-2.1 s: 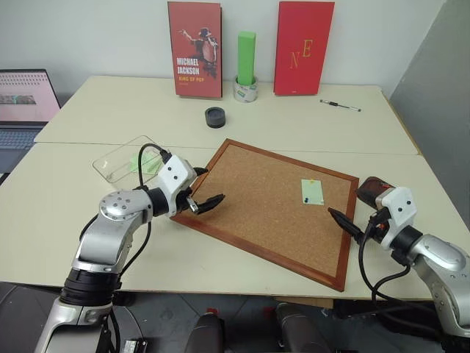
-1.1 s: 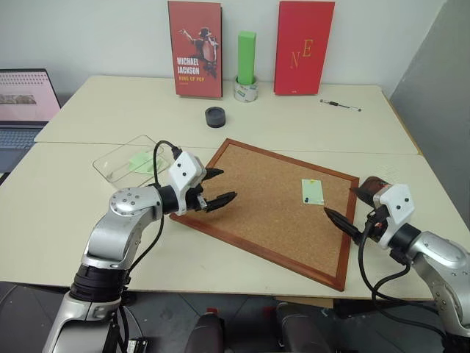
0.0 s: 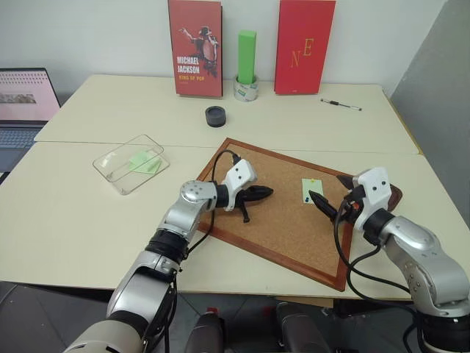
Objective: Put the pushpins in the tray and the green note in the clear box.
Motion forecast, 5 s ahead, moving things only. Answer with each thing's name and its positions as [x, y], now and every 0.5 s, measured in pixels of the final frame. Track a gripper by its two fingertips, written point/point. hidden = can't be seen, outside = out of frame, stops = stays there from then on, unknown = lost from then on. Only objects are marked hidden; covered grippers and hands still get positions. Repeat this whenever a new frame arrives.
yellow pushpin: [312, 181] [312, 181] [312, 181] [312, 181] hidden hidden hidden hidden hidden hidden [387, 201]
left gripper: [273, 191]/[272, 190] [274, 197]/[273, 196] [274, 198]/[273, 197] [273, 199]/[272, 197] [274, 199]/[273, 198] stops
right gripper: [308, 190]/[336, 176] [309, 184]/[329, 174] [309, 182]/[319, 176] [311, 179]/[314, 176] [322, 169]/[325, 166] [341, 169]/[344, 166] [380, 199]/[383, 197] [381, 200]/[386, 197] [379, 193]/[389, 189] [328, 198]/[347, 192] [314, 204]/[329, 198]

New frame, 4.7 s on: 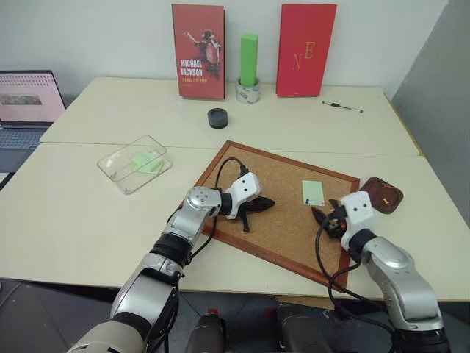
white pushpin: [322, 201] [322, 201] hidden hidden hidden hidden hidden hidden [378, 201] stops
right gripper: [311, 206]/[329, 199] [316, 202]/[328, 197] [320, 202]/[323, 199] [327, 189]/[330, 187] [347, 188]/[350, 186] [375, 195]/[378, 193] [371, 197]/[381, 190] [342, 188]/[363, 182] [303, 201]/[319, 193] [308, 201]/[311, 199] [308, 193]/[311, 191]

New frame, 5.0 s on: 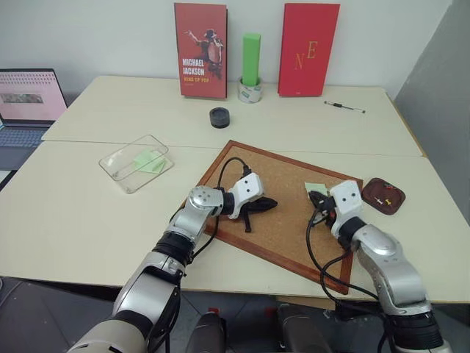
green note: [316, 191] [312, 182] [305, 173] [298, 166] [292, 160] [290, 161] [287, 161] [282, 159] [281, 159] [233, 151] [147, 140]
left gripper: [278, 204]/[277, 202] [283, 198]/[282, 196] [285, 181]/[281, 163] [291, 174]/[285, 159] [295, 165]/[289, 160] [290, 166]/[287, 163] [285, 166]/[283, 164] [284, 164]/[282, 163] [284, 164]/[283, 163] [237, 155]/[236, 153] [154, 143]/[152, 141]
right gripper: [308, 193]/[311, 191] [305, 175]/[308, 173] [301, 165]/[304, 163] [295, 160]/[297, 158] [288, 155]/[290, 153] [306, 147]/[308, 144] [344, 164]/[347, 161] [371, 188]/[374, 186] [367, 190]/[377, 185] [318, 189]/[331, 175] [245, 190]/[253, 167]

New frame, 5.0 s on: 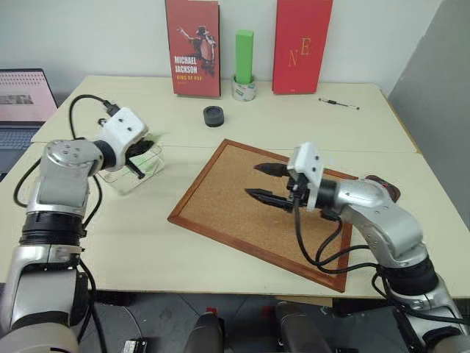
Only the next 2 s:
green note: [147, 140] [123, 147] [131, 168] [131, 168] [134, 170]
left gripper: [154, 143]/[152, 141] [126, 151]/[124, 149] [131, 155]/[120, 144] [139, 157]/[123, 137] [211, 146]/[195, 124]
right gripper: [245, 190]/[253, 167] [231, 199]/[239, 176] [228, 199]/[237, 176] [229, 196]/[238, 173] [267, 188]/[282, 170]

